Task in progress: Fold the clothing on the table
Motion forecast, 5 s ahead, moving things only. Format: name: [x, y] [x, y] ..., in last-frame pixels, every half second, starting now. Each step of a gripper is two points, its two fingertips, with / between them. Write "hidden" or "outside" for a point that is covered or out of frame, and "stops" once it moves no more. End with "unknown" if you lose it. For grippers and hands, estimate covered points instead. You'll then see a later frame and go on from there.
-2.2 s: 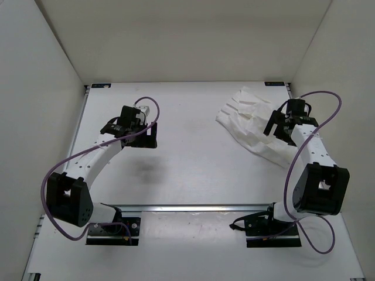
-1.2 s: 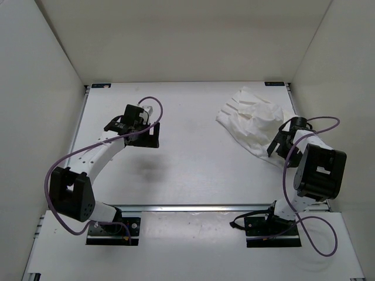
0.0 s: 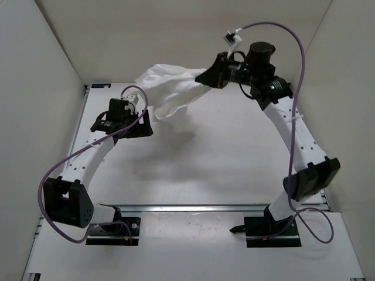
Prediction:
white pleated skirt: [172, 88] [183, 129] [193, 152] [193, 152] [193, 152] [193, 152] [191, 151] [186, 150] [186, 151] [188, 148] [191, 145]
robot's left gripper: [134, 133]/[153, 131] [138, 131]/[156, 130] [159, 139]/[176, 140] [172, 159]/[186, 159] [173, 157]/[187, 157] [172, 157]/[186, 157] [172, 159]/[186, 158] [179, 164]/[193, 164] [188, 157]/[193, 157] [195, 168]/[195, 168] [189, 164]/[189, 164]
robot's right gripper: [198, 80]/[198, 80] [224, 153]/[224, 153] [235, 135]/[249, 139] [232, 155]/[249, 147] [236, 163]/[251, 152] [239, 160]/[250, 151] [239, 153]/[239, 153] [210, 136]/[210, 136] [209, 134]/[209, 134] [214, 133]/[215, 133] [229, 124]/[230, 124]

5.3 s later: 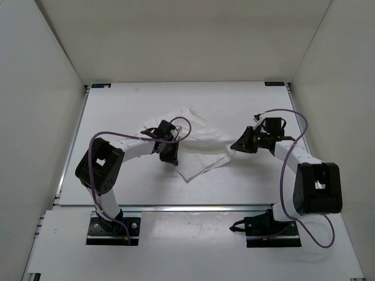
white pleated skirt: [193, 143] [187, 148] [187, 148] [186, 147] [183, 147] [183, 140] [192, 104] [201, 72] [196, 120] [195, 109] [198, 116]
robot's left gripper: [176, 163]/[176, 163] [161, 163]/[162, 163] [157, 173]/[171, 169] [162, 180]/[173, 176] [166, 177]/[166, 177] [157, 156]/[157, 156] [158, 65]/[158, 65] [163, 127]/[163, 127] [159, 160]/[160, 160] [165, 74]/[165, 74] [164, 118]/[164, 118]
robot's right gripper: [232, 147]/[232, 148] [225, 165]/[225, 165] [221, 166]/[221, 166] [218, 166]/[218, 166] [218, 165]/[218, 165] [222, 158]/[222, 158] [227, 76]/[227, 76] [231, 139]/[231, 139] [229, 163]/[229, 164] [236, 80]/[236, 80] [236, 132]/[237, 132]

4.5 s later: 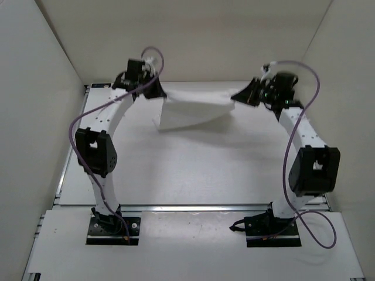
white pleated skirt: [195, 108] [197, 115] [191, 141] [188, 113] [196, 94] [196, 129] [198, 146] [204, 139] [205, 139] [205, 139] [208, 138]
robot's left gripper: [165, 95]/[165, 95] [163, 96]/[163, 96] [157, 149]/[158, 149] [160, 117]/[160, 117] [160, 91]/[160, 91] [155, 163]/[155, 163] [166, 136]/[166, 135] [156, 117]/[172, 113] [179, 125]/[179, 125] [174, 129]/[174, 129] [179, 137]/[179, 137]
robot's right gripper: [233, 98]/[233, 98] [238, 116]/[239, 116] [229, 161]/[229, 161] [225, 119]/[225, 119] [235, 113]/[236, 113] [228, 168]/[228, 168] [231, 147]/[231, 147] [227, 126]/[234, 132] [228, 130]/[228, 130] [225, 145]/[225, 145] [238, 143]/[238, 143]

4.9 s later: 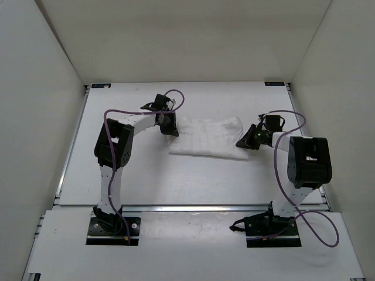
white pleated skirt: [208, 138] [210, 139] [211, 139] [211, 139] [209, 139] [205, 137] [202, 138] [203, 142] [206, 143] [201, 142] [198, 141]
robot's left gripper: [177, 136]/[177, 136] [175, 141]/[176, 141] [172, 134]/[176, 134] [173, 143]/[174, 143] [176, 147]/[177, 147] [180, 146]/[181, 146] [186, 142]/[187, 142] [189, 142]/[190, 142] [190, 143]/[190, 143] [184, 142]/[184, 142] [168, 119]/[173, 117]
robot's right gripper: [237, 144]/[237, 144] [237, 129]/[249, 135] [240, 137]/[255, 142] [241, 138]/[250, 141] [242, 140]/[242, 140] [229, 122]/[229, 122] [195, 133]/[195, 133] [188, 144]/[188, 144] [186, 135]/[191, 135] [204, 133]/[204, 133] [204, 146]/[204, 146]

